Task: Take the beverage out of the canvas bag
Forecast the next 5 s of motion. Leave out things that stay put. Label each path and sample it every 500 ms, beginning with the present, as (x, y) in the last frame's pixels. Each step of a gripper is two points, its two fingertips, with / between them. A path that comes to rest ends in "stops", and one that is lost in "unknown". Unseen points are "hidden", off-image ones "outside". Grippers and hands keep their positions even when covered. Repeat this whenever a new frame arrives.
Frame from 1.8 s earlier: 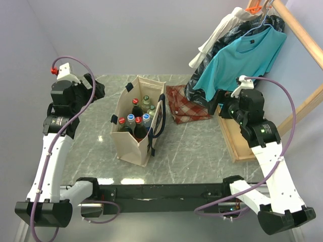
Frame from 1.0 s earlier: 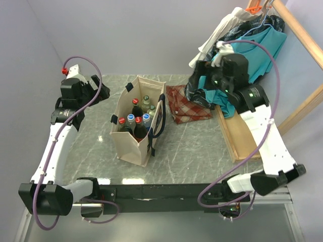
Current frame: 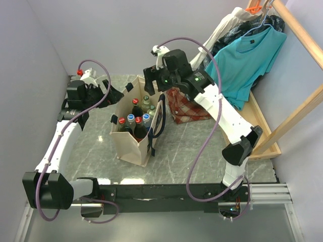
robot's left gripper: (110, 98)/(123, 94) (108, 99)/(121, 94) (102, 97)/(116, 92) (101, 98)/(116, 93) (102, 98)/(116, 93) (100, 97)/(114, 92) (98, 96)/(113, 91) (97, 95)/(113, 90) (92, 86)/(109, 81) (89, 86)/(106, 80) (90, 88)/(106, 82)
robot's right gripper: (145, 89)/(159, 83) (142, 93)/(156, 87) (141, 92)/(157, 86) (141, 96)/(155, 89) (142, 95)/(156, 89) (141, 97)/(156, 91) (139, 97)/(155, 91) (138, 96)/(154, 91) (138, 97)/(153, 91) (138, 100)/(153, 92) (138, 100)/(152, 93)

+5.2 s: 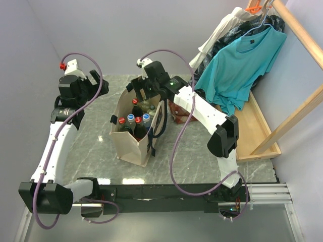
robot's left gripper: (91, 88)/(107, 82) (95, 90)/(111, 85) (97, 91)/(113, 86) (98, 90)/(114, 86) (99, 91)/(114, 87) (99, 91)/(114, 87) (99, 91)/(114, 87) (99, 91)/(114, 87) (100, 92)/(115, 88) stops
robot's right gripper: (138, 97)/(152, 90) (139, 98)/(151, 93) (142, 99)/(154, 94) (142, 100)/(153, 96) (143, 101)/(151, 97) (143, 102)/(149, 99) (144, 100)/(148, 98) (145, 100)/(149, 98) (145, 99)/(149, 97) (146, 94)/(150, 92) (144, 91)/(149, 89)

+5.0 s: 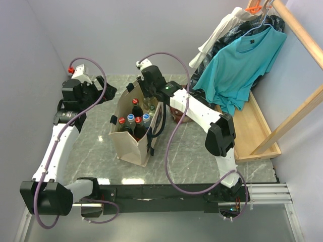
clear glass bottle with green cap: (147, 103) (148, 100) (148, 98) (148, 97) (149, 96) (149, 95) (150, 94) (153, 92) (160, 92) (171, 98) (186, 107)
robot's left gripper: (101, 93)/(116, 89) (99, 93)/(114, 89) (97, 95)/(113, 91) (98, 98)/(113, 94) (99, 99)/(114, 95) stops
robot's right gripper: (144, 91)/(149, 89) (144, 88)/(148, 85) (142, 87)/(147, 84) (142, 83)/(147, 80) (145, 80)/(150, 77) (144, 80)/(150, 77) (145, 80)/(151, 77) (147, 77)/(152, 75) (154, 71)/(160, 69) (165, 74)/(171, 71) (184, 88)/(190, 86)

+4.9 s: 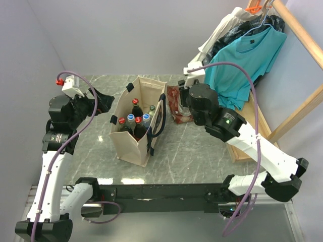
clear glass bottle with green cap: (185, 106) (187, 113) (181, 119) (178, 122) (175, 122) (173, 122) stops
robot's right gripper: (183, 87)/(189, 86) (186, 99)/(192, 98) (180, 106)/(185, 106) (177, 110)/(182, 109) (174, 111)/(179, 110) (171, 111)/(176, 110) (170, 112)/(175, 111) (168, 111)/(173, 110) stops

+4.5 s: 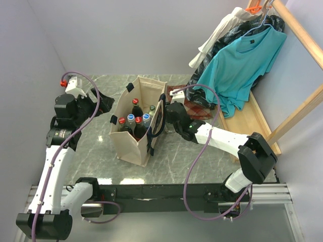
robot's left gripper: (98, 103)/(113, 99) (98, 105)/(113, 100) (98, 106)/(113, 101) (95, 110)/(111, 106) (97, 111)/(113, 107) (100, 110)/(115, 108) (100, 111)/(115, 109) (99, 107)/(114, 104) (98, 104)/(113, 99) (98, 101)/(114, 96) (100, 100)/(115, 95)
robot's right gripper: (169, 112)/(174, 111) (168, 112)/(174, 111) (168, 110)/(179, 109) (174, 104)/(186, 103) (174, 92)/(188, 91) (163, 86)/(178, 83) (147, 89)/(162, 84) (146, 88)/(161, 81) (137, 83)/(151, 77) (139, 91)/(150, 87) (147, 102)/(158, 99)

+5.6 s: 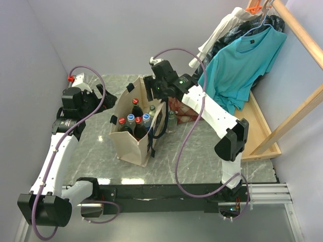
robot's right gripper: (149, 97)/(161, 94) (144, 97)/(156, 94) (151, 104)/(163, 101) (152, 106)/(164, 103) (147, 108)/(158, 105) (148, 111)/(158, 107) (148, 112)/(157, 109) (149, 114)/(156, 111) (153, 113)/(153, 113) (149, 112)/(155, 109) (148, 111)/(156, 108)

